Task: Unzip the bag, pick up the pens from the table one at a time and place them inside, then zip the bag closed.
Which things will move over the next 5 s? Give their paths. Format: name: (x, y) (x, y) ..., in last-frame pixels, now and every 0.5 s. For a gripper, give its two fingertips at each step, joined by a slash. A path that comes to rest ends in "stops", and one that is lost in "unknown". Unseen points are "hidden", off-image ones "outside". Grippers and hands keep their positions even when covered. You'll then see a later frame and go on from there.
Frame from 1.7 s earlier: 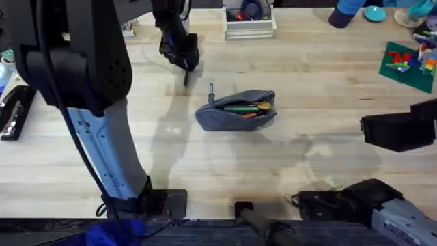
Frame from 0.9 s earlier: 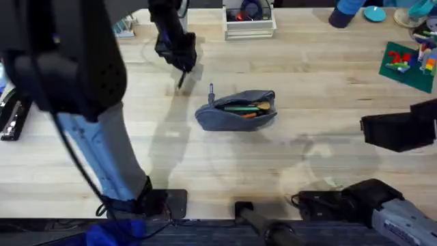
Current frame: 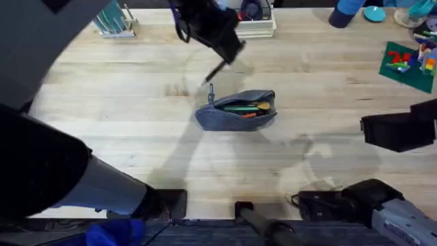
black pen: (225, 63) (257, 91) (264, 102) (253, 106) (246, 106) (241, 105) (240, 104) stops
robot's left gripper: (228, 57)/(228, 57) (268, 92)/(268, 92) (272, 100)/(272, 100) (261, 105)/(261, 106) (245, 104)/(245, 104) (242, 99)/(244, 108) (240, 93)/(246, 116) (239, 90)/(247, 118) (247, 61)/(259, 94) (216, 40)/(242, 73) (162, 26)/(201, 53)

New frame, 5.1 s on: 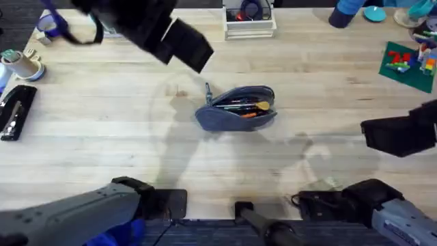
robot's left gripper: (157, 32)/(196, 58) (143, 75)/(181, 94) (151, 91)/(186, 105) (158, 86)/(190, 100) (152, 91)/(181, 106) (164, 102)/(183, 125) (179, 107)/(188, 133) (181, 106)/(187, 134) (172, 99)/(181, 127) stops
robot's right gripper: (368, 121)/(424, 104) (368, 121)/(424, 104) (368, 121)/(424, 104) (368, 121)/(424, 104) (368, 121)/(424, 104) (367, 121)/(424, 104) (355, 121)/(405, 103) (320, 112)/(359, 99) (264, 94)/(300, 81) (215, 97)/(251, 88) (195, 97)/(230, 91)

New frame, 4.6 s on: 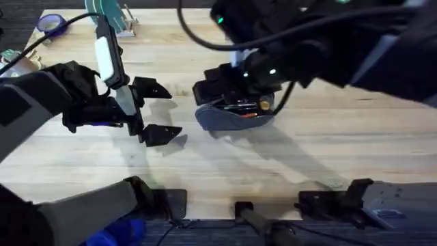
robot's right gripper: (209, 96)/(245, 88) (194, 100)/(229, 93) (189, 102)/(223, 94) (184, 95)/(219, 87) (184, 103)/(218, 94) (185, 106)/(218, 96) (188, 107)/(221, 97) (188, 106)/(221, 95) (188, 106)/(221, 95) stops

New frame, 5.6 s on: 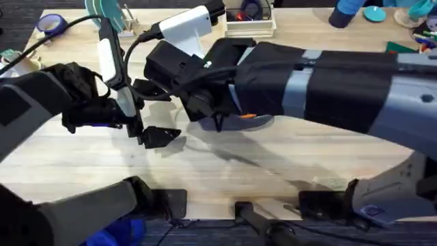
robot's left gripper: (172, 100)/(181, 128) (172, 100)/(181, 128) (172, 100)/(181, 128) (172, 101)/(180, 129) (171, 101)/(180, 129) (171, 101)/(179, 128) (170, 100)/(179, 128) (172, 96)/(181, 125) (198, 99)/(201, 128) (203, 95)/(207, 124) (204, 94)/(207, 124)
robot's right gripper: (206, 102)/(207, 102) (206, 101)/(207, 101) (205, 98)/(206, 98) (205, 98)/(205, 98) (201, 94)/(201, 94) (197, 98)/(198, 98) (204, 98)/(204, 98) (204, 98)/(204, 97) (205, 101)/(205, 101) stops

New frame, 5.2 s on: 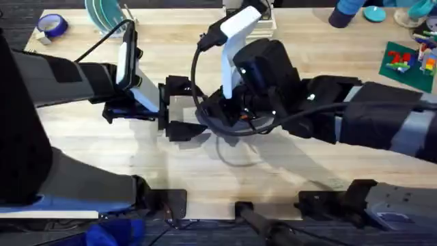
robot's left gripper: (203, 95)/(207, 123) (204, 109)/(204, 114) (204, 111)/(204, 111) stops
robot's right gripper: (205, 101)/(205, 101) (205, 102)/(205, 101) (206, 103)/(206, 103) (226, 99)/(226, 99) (244, 98)/(244, 98) (261, 94)/(261, 94) (276, 93)/(276, 93) (301, 89)/(301, 89) (304, 90)/(304, 90) (292, 97)/(317, 85) (292, 98)/(317, 83)

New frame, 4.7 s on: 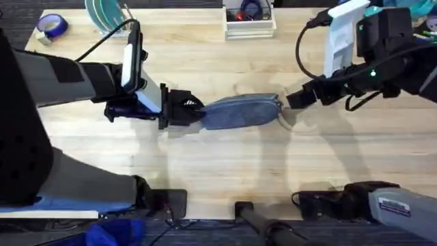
robot's right gripper: (292, 98)/(317, 86) (291, 105)/(309, 83) (300, 108)/(308, 78) (286, 115)/(288, 84) (282, 118)/(282, 89) (282, 119)/(282, 90) (277, 124)/(275, 95) (275, 107)/(275, 107) (283, 104)/(283, 104) (288, 103)/(288, 103) (290, 107)/(290, 107)

